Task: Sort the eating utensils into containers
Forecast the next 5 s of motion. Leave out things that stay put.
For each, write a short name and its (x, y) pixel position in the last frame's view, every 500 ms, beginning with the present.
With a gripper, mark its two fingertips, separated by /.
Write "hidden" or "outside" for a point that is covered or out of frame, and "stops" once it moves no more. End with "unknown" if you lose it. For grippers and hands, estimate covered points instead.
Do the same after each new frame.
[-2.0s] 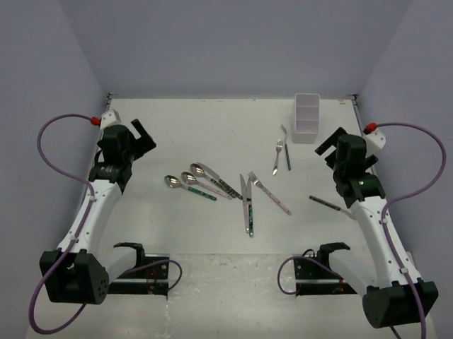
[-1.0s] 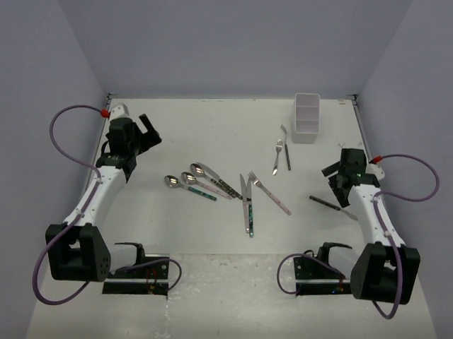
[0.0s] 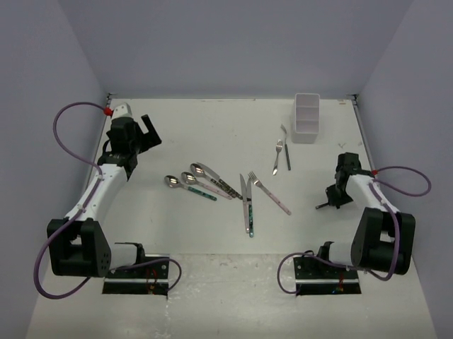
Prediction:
black-handled fork: (340, 201) (334, 84) (314, 56) (309, 76) (304, 96) (300, 103) hidden hidden hidden hidden hidden
robot's left gripper: (134, 144)/(156, 134) (136, 140)/(159, 131) (137, 131)/(159, 122) (135, 131)/(158, 122) (135, 131)/(157, 122) (133, 131)/(156, 122) (138, 136)/(160, 128) (138, 142)/(160, 133) (136, 135)/(158, 126) (134, 131)/(157, 123) (133, 130)/(156, 122)
robot's right gripper: (331, 202)/(332, 203) (325, 104)/(325, 105) (310, 72)/(310, 72) (304, 94)/(305, 94) (305, 87)/(313, 85) (298, 95)/(323, 91) (285, 162)/(307, 158) (285, 154)/(299, 152) (280, 161)/(292, 161) (277, 161)/(287, 164) (281, 150)/(293, 150)

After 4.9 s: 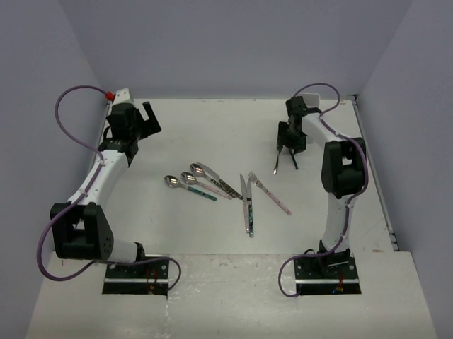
green-handled fork: (290, 148) (290, 148) (290, 148) (289, 148) (284, 148) (279, 93) (306, 71) (298, 74) (295, 87) (297, 93) (298, 99)
robot's right gripper: (280, 152)/(294, 153) (282, 144)/(294, 142) (282, 163)/(301, 159) (292, 166)/(294, 165) (291, 168)/(291, 168) (285, 121)/(285, 121) (311, 94)/(311, 93) (307, 90)/(307, 89) (306, 103)/(307, 102) (311, 104)/(314, 101) (309, 105)/(316, 97)

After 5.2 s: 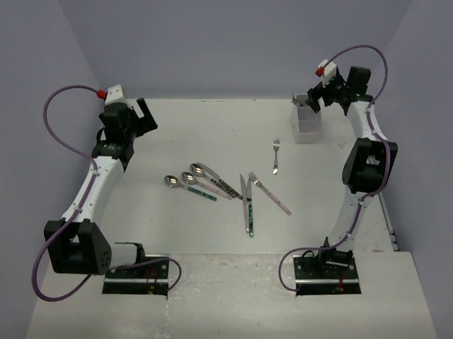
small silver fork: (276, 156) (276, 156) (276, 156) (276, 156) (273, 156) (278, 135) (299, 86) (310, 81) (307, 88) (302, 102) hidden
robot's left gripper: (128, 125)/(152, 117) (127, 127)/(151, 118) (129, 138)/(152, 128) (129, 138)/(152, 128) (127, 138)/(150, 128) (127, 139)/(150, 129) (126, 138)/(150, 128) (127, 136)/(150, 127) (127, 133)/(151, 124) (127, 136)/(150, 126) (135, 150)/(159, 141)
robot's right gripper: (306, 101)/(322, 86) (278, 99)/(302, 89) (264, 156)/(286, 158) (261, 152)/(280, 156) (269, 160)/(269, 160) (270, 150)/(270, 150) (306, 83)/(306, 83) (311, 87)/(312, 87) (307, 90)/(312, 87) (301, 91)/(323, 80) (267, 151)/(289, 140)

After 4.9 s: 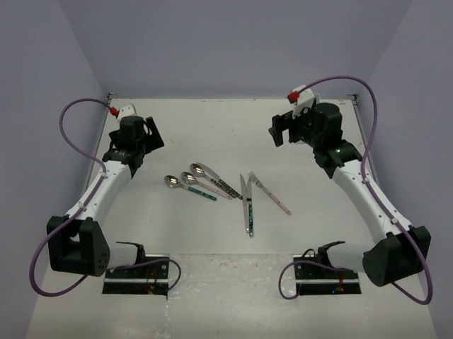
pink-handled fork: (270, 194) (270, 194) (270, 193) (281, 154) (304, 80) (319, 70) (312, 84) (301, 99) stops
robot's left gripper: (133, 148)/(157, 138) (136, 161)/(159, 151) (132, 165)/(155, 154) (131, 161)/(155, 150) (133, 147)/(157, 137) (135, 139)/(159, 130) (135, 139)/(159, 130) (135, 144)/(158, 134) (138, 156)/(161, 146) (142, 169)/(164, 159) (141, 168)/(164, 159)
robot's right gripper: (270, 129)/(293, 117) (258, 188)/(278, 178) (270, 196)/(275, 194) (267, 174)/(267, 174) (306, 68)/(306, 67) (317, 72)/(318, 72) (309, 87)/(314, 87) (306, 77)/(331, 75) (268, 141)/(293, 143) (248, 197)/(271, 193) (245, 208)/(268, 204)

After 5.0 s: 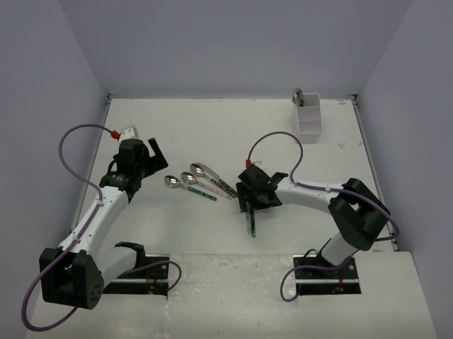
green-handled knife: (251, 207) (255, 207) (256, 207) (257, 207) (258, 207) (264, 206) (272, 181) (304, 104) (302, 94) (300, 99) (303, 110)
robot's left gripper: (141, 168)/(164, 159) (141, 168)/(164, 159) (141, 168)/(164, 159) (142, 168)/(165, 159) (142, 168)/(164, 159) (141, 168)/(164, 159) (141, 168)/(163, 159) (140, 166)/(163, 157) (142, 156)/(165, 148) stops
robot's right gripper: (245, 208)/(268, 204) (250, 205)/(274, 201) (251, 209)/(275, 208) (252, 205)/(277, 205) (256, 207)/(280, 207) (263, 209)/(265, 209) (269, 182)/(270, 182) (307, 109)/(307, 109) (303, 89)/(304, 89) (300, 101)/(300, 100) (294, 109)/(306, 97)

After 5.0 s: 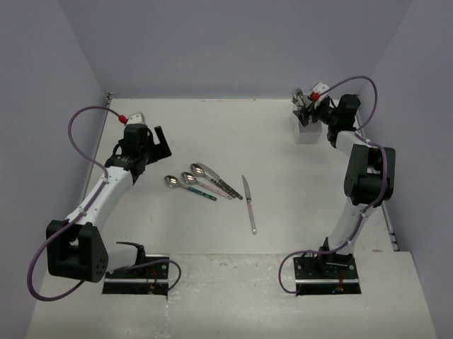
pink-handled knife: (249, 204) (249, 204) (249, 204) (251, 203) (253, 199) (268, 157) (304, 91) (315, 83) (307, 91) (299, 113) hidden
robot's left gripper: (144, 156)/(167, 148) (142, 154)/(165, 145) (140, 158)/(164, 149) (140, 161)/(163, 151) (139, 162)/(163, 153) (139, 162)/(162, 152) (138, 159)/(162, 149) (140, 151)/(163, 141) (140, 149)/(163, 140) (138, 149)/(162, 140) (138, 155)/(161, 145)
robot's right gripper: (293, 111)/(307, 98) (278, 101)/(302, 87) (252, 186)/(274, 180) (249, 213)/(269, 206) (251, 204)/(253, 203) (263, 166)/(263, 166) (305, 100)/(306, 99) (312, 86)/(312, 86) (309, 94)/(310, 93) (305, 103)/(319, 94) (252, 111)/(274, 93)

